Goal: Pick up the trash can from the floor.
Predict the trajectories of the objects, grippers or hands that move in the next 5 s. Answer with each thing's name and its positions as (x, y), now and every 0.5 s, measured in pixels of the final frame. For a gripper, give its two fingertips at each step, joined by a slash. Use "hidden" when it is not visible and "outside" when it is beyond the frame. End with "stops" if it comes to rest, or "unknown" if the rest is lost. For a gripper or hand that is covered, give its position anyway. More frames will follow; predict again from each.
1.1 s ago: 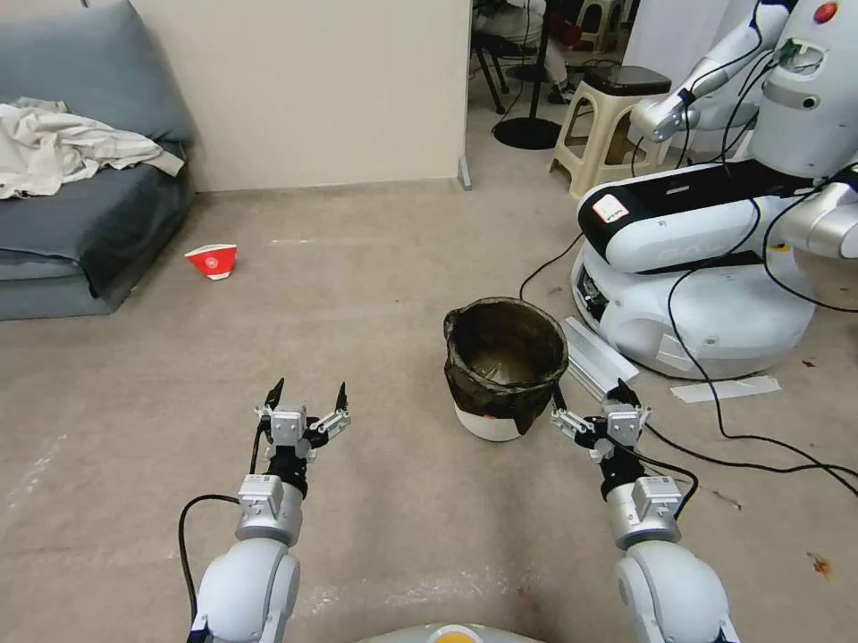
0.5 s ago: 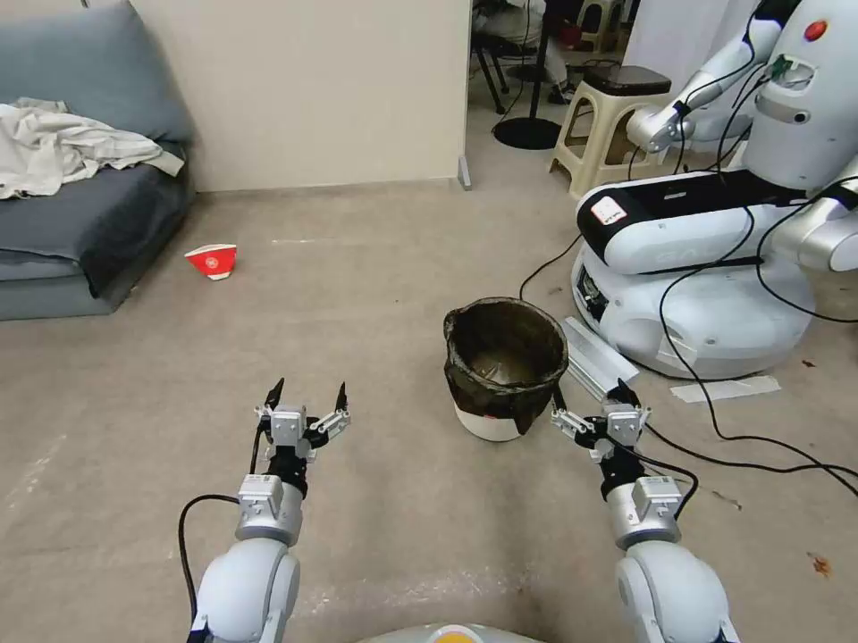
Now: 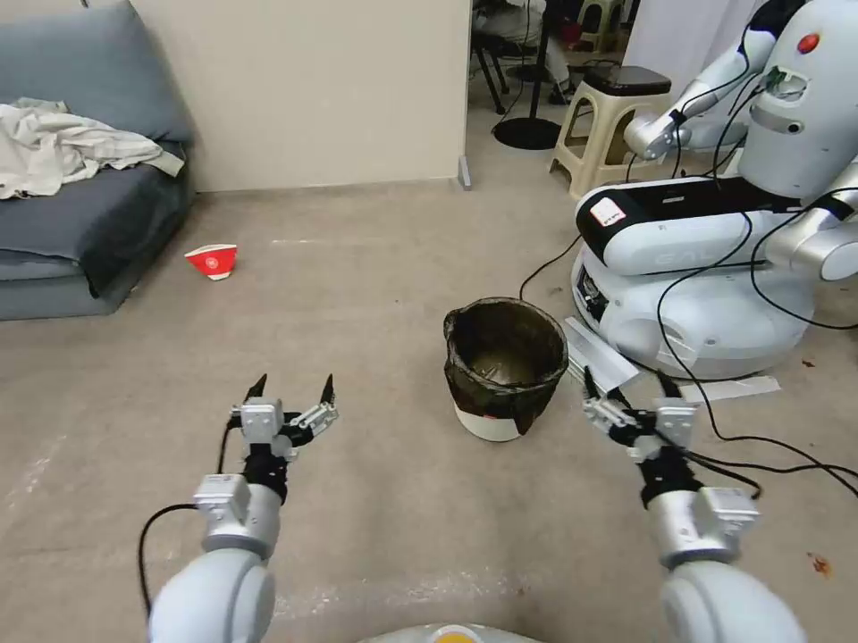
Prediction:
trash can with black liner: (504, 367) (504, 367) (489, 366) (453, 363) (453, 363) (453, 372) (456, 392) (460, 418) (463, 446) stops
robot's left gripper: (266, 376)/(332, 374) (252, 376)/(322, 373) (255, 378)/(324, 375) (253, 380)/(321, 376) (254, 380)/(321, 375) (253, 379)/(321, 374) (253, 380)/(321, 375) (253, 379)/(321, 374) (255, 380)/(322, 375) (289, 375)/(350, 374) (339, 387)/(392, 387)
robot's right gripper: (663, 364)/(590, 361) (687, 350)/(609, 345) (687, 351)/(608, 345) (686, 350)/(608, 345) (682, 350)/(605, 346) (684, 350)/(606, 346) (685, 350)/(607, 345) (686, 350)/(608, 346) (685, 351)/(608, 347) (685, 357)/(606, 354) (688, 358)/(608, 356)

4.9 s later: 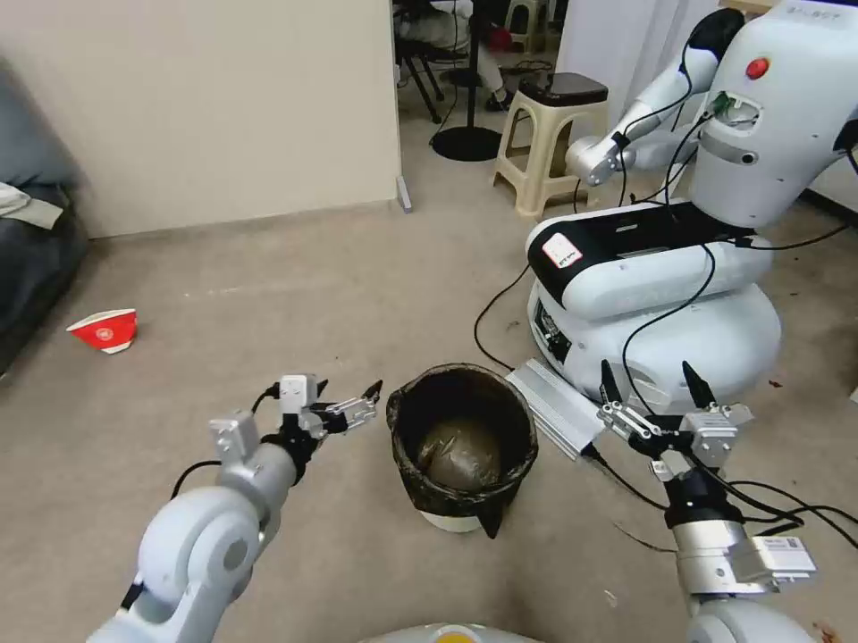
trash can with black liner: (463, 446) (463, 446) (463, 446) (463, 446) (463, 446) (462, 446) (458, 444) (456, 440) (446, 433) (446, 420) (442, 419)
robot's left gripper: (330, 382)/(384, 382) (361, 398)/(413, 401) (366, 400)/(417, 405) (374, 403)/(425, 408) (384, 408)/(434, 411) (387, 411)/(424, 414) (396, 414)/(406, 415) (397, 416)/(399, 416) (392, 401)/(393, 401) (386, 390)/(387, 390) (377, 388)/(378, 388)
robot's right gripper: (687, 358)/(607, 357) (692, 359)/(612, 356) (695, 362)/(615, 358) (700, 364)/(619, 359) stops

